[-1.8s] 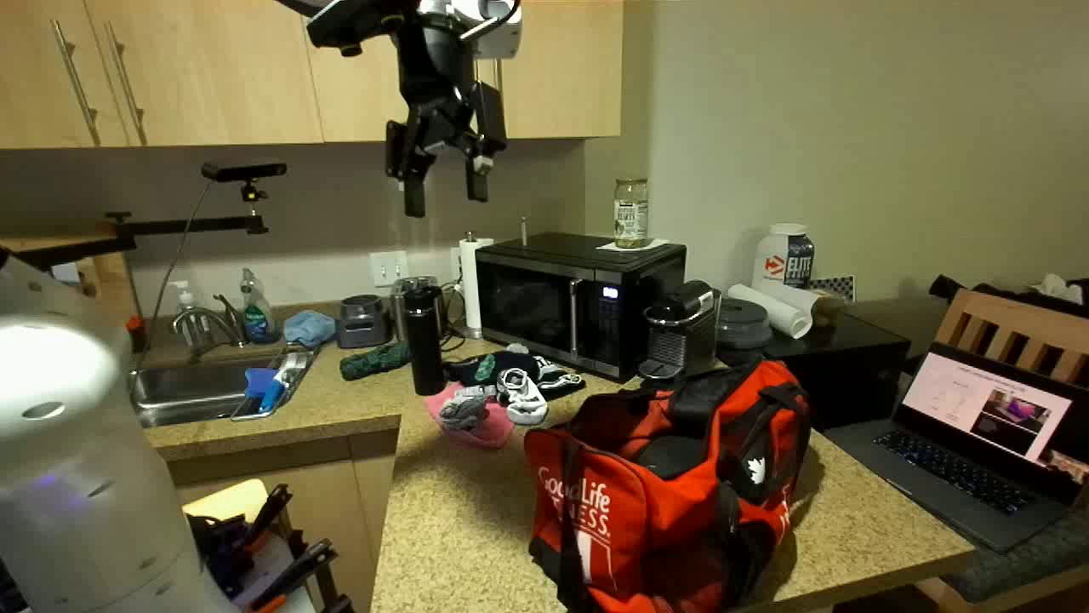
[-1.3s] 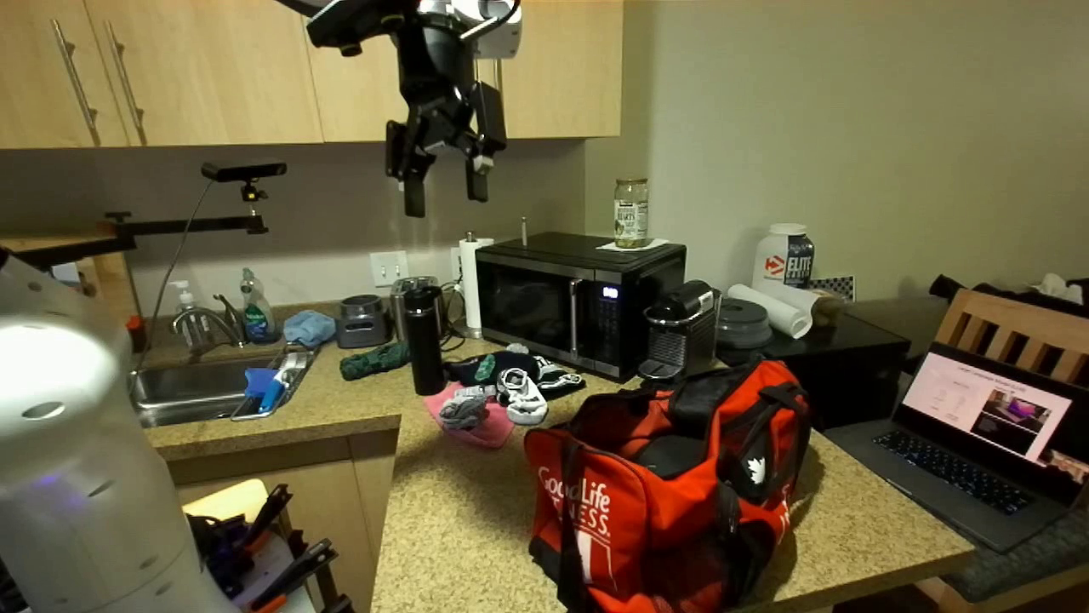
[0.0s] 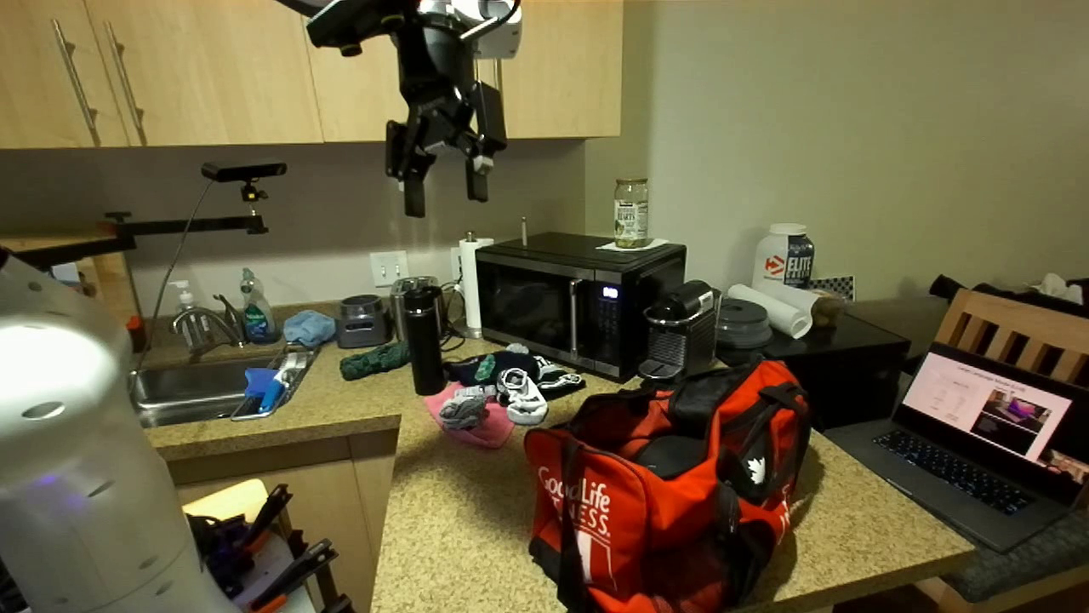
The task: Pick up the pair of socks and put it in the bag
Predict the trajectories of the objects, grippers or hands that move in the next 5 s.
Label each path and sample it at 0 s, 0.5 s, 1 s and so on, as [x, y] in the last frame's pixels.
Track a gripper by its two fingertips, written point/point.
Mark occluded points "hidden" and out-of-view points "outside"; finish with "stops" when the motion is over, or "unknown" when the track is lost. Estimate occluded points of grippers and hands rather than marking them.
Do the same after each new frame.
gripper: [475, 200]/[419, 216] [475, 200]/[419, 216] [475, 200]/[419, 216] [475, 200]/[419, 216] [475, 204]/[419, 218] [484, 242]/[430, 245] [485, 277]/[436, 270] [478, 308]/[435, 296] [492, 334]/[450, 321] [507, 348]/[468, 334] [499, 352]/[462, 338]

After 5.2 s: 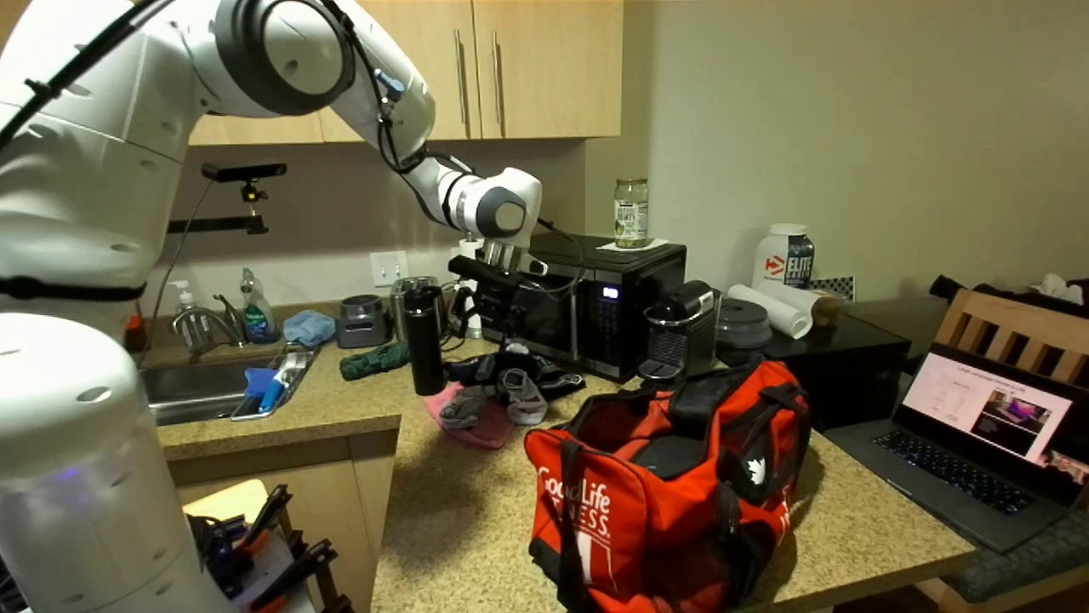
gripper: [500, 353]/[463, 339] [504, 362]/[468, 348] [501, 372]/[465, 357] [490, 383]/[455, 367] [480, 389]/[448, 375] [489, 394]/[458, 382] [475, 405]/[446, 392] [475, 403]/[446, 390] [481, 405]/[451, 392] [478, 416]/[450, 404] [471, 418]/[455, 411]

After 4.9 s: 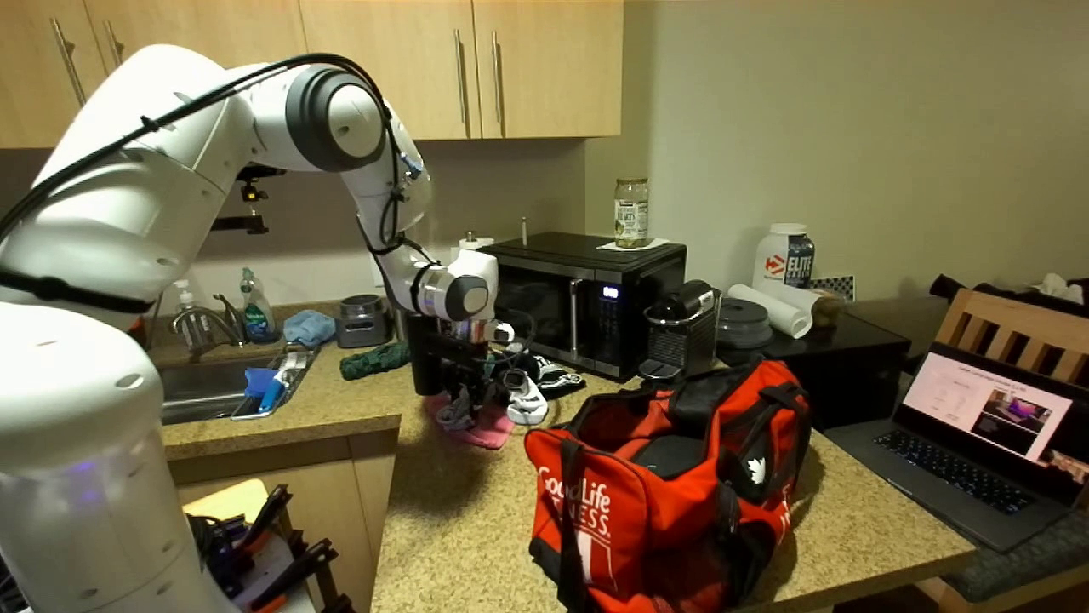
gray pair of socks: [459, 412] [458, 412] [476, 397] [491, 387] [507, 377] [524, 369] [549, 366] [573, 363] [593, 360] [622, 336] [633, 313]
gripper: [472, 418]/[455, 411] [465, 416]/[458, 412] [484, 402]/[477, 399] [510, 383]/[502, 379] [526, 376]/[518, 373] [533, 374]/[525, 371] [549, 372]/[541, 369] [580, 369]/[572, 366] [602, 370]/[593, 367] [631, 341]/[622, 339] [644, 318]/[634, 318]

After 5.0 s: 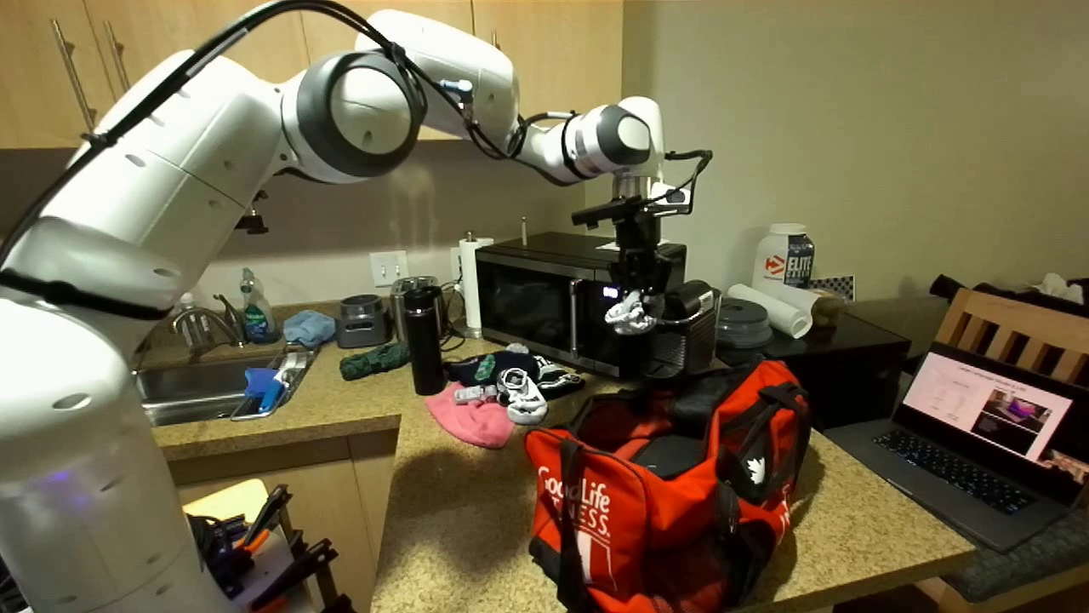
gray pair of socks: [633, 313] [630, 299] [623, 269] [643, 294] [660, 343] [648, 456] hidden hidden hidden hidden hidden
gripper: [644, 318]/[634, 318] [642, 307]/[633, 307] [633, 268]/[624, 270] [666, 308]/[657, 308] [679, 349]/[670, 346] [661, 360]/[639, 354] [641, 352]/[610, 344] [577, 324]/[548, 314] [546, 329]/[514, 315] [529, 308]/[496, 297] [516, 300]/[482, 290]

